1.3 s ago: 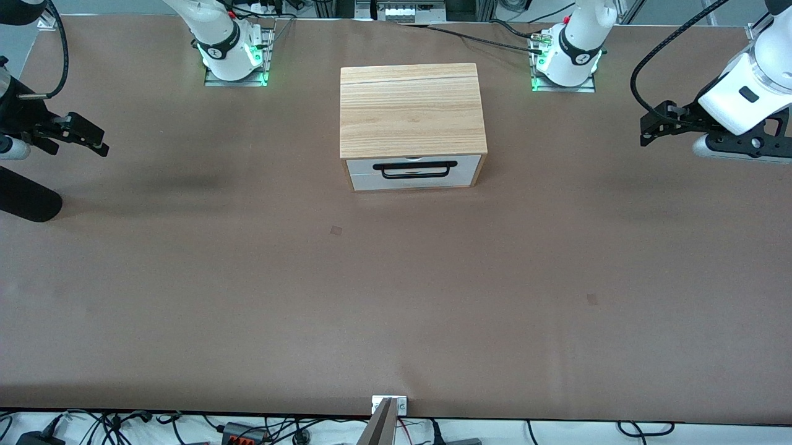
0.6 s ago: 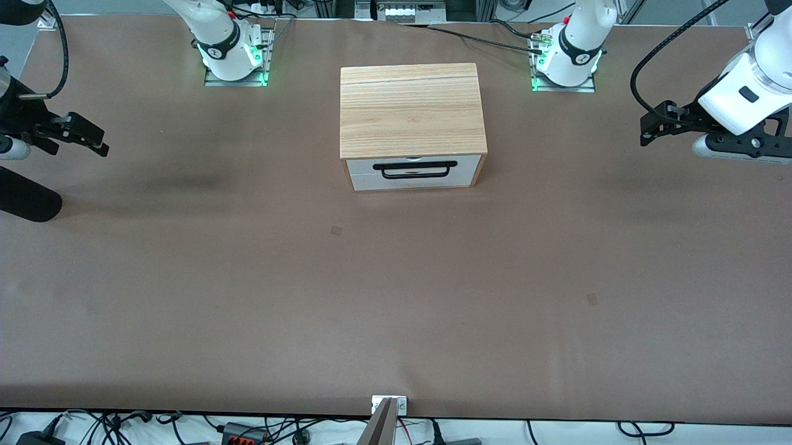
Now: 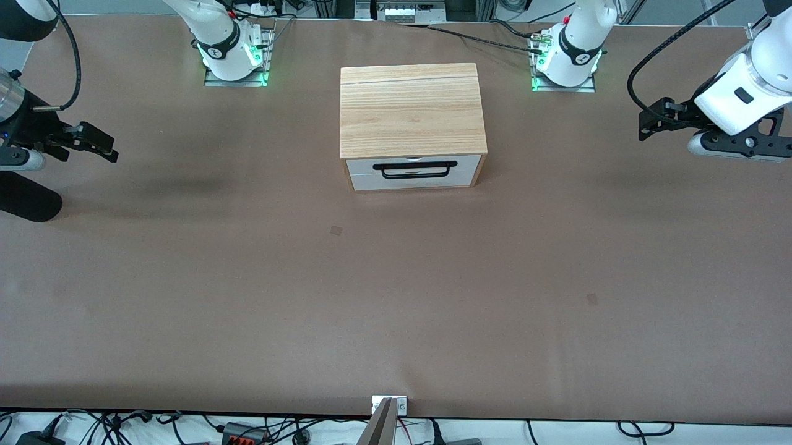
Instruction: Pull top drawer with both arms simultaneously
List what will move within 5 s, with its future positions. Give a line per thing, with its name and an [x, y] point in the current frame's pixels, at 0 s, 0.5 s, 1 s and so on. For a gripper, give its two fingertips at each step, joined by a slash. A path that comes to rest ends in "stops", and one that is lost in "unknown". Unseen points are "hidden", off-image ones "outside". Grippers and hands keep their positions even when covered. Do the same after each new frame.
robot's left gripper: [640, 135]/[690, 140] [608, 123]/[650, 132] [598, 117]/[630, 127] [560, 135]/[575, 151] [521, 171]/[522, 189] [461, 182]/[461, 200] [451, 179]/[449, 197] [441, 175]/[439, 193] [436, 177]/[434, 189] [435, 167]/[434, 178] [435, 168]/[434, 174]
robot's right gripper: [70, 158]/[115, 159] [78, 160]/[122, 160] [134, 168]/[178, 161] [175, 190]/[215, 181] [220, 206]/[254, 196] [271, 209]/[299, 200] [309, 207]/[328, 197] [348, 213]/[356, 198] [378, 208]/[378, 194] [385, 187]/[384, 175] [396, 174]/[396, 164]

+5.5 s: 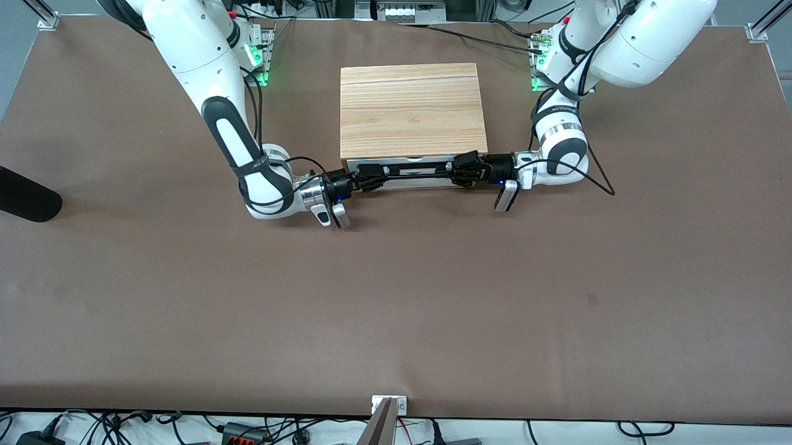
white-fronted top drawer with black handle: [413, 167] [414, 168] [414, 170] [416, 174] [418, 179] stops
robot's left gripper: [435, 170]/[434, 174] [435, 170]/[435, 174] [437, 173]/[437, 177] [441, 182]/[440, 186] [443, 192]/[443, 196] [445, 201]/[444, 205] [446, 207]/[445, 211] [442, 201]/[441, 208] [446, 188]/[442, 210] [470, 197]/[466, 220] [502, 200]/[502, 221]
robot's right gripper: [399, 172]/[399, 168] [400, 171]/[400, 169] [402, 175]/[402, 173] [406, 185]/[406, 183] [409, 195]/[409, 193] [410, 205]/[410, 204] [411, 212]/[411, 210] [403, 234]/[404, 227] [395, 243]/[395, 232] [397, 249]/[397, 236] [374, 258]/[385, 247]

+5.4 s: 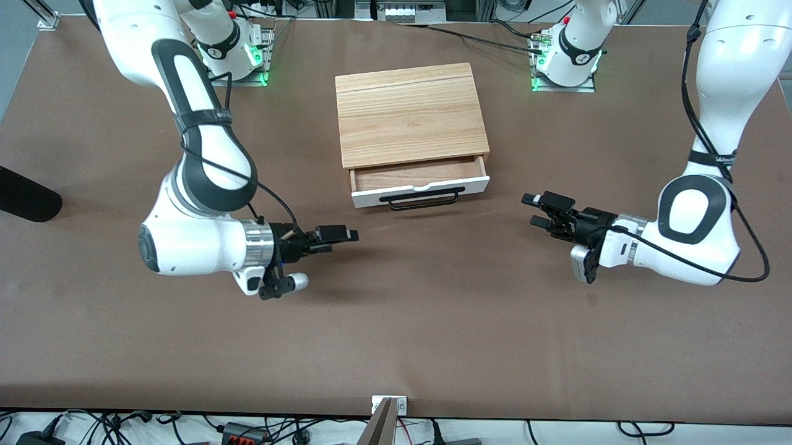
robot's left gripper: [523, 197]/[530, 218] [552, 194]/[571, 210] [574, 192]/[604, 208] [598, 176]/[644, 195] [651, 177]/[704, 182] [651, 149]/[702, 152] [645, 140]/[696, 144] stops
robot's right gripper: [329, 246]/[354, 235] [216, 230]/[251, 225] [112, 228]/[158, 232] [29, 216]/[75, 225] [14, 204]/[65, 211] [33, 192]/[82, 197] [44, 176]/[92, 179] [49, 165]/[96, 169] stops

